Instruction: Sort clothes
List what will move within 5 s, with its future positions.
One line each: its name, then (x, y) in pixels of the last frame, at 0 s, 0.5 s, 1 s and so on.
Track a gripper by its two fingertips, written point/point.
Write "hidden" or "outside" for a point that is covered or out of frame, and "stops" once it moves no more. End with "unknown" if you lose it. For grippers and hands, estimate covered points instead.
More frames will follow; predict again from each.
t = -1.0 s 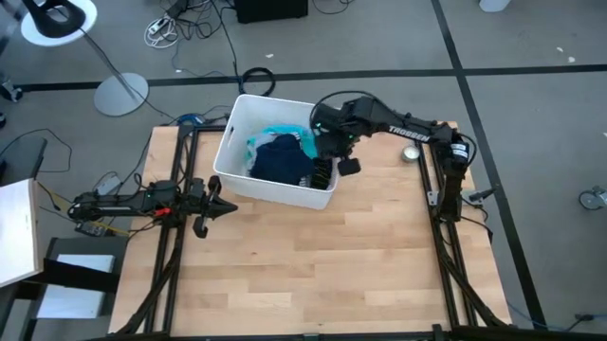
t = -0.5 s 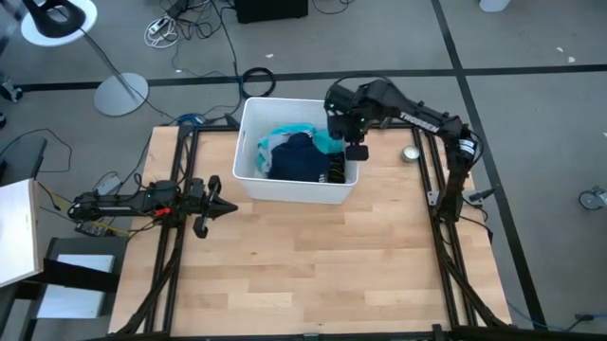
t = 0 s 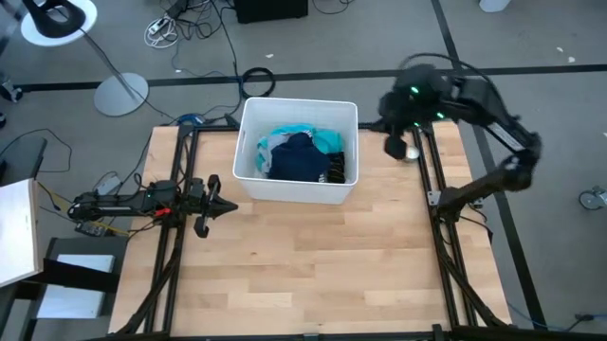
robot's left gripper: (237, 207)/(237, 207) (238, 207)/(237, 207) (237, 207)/(237, 207) (236, 206)/(236, 206) (236, 206)/(236, 206) (235, 204)/(235, 205) (236, 204)/(236, 204) (237, 195)/(237, 195) stops
robot's right gripper: (368, 129)/(368, 129) (376, 170)/(376, 170) (363, 197)/(363, 197) (365, 198)/(365, 198) (371, 195)/(371, 195) (382, 194)/(382, 194) (378, 189)/(378, 189) (378, 190)/(378, 190) (378, 191)/(378, 190) (380, 173)/(380, 172) (380, 172)/(381, 171)

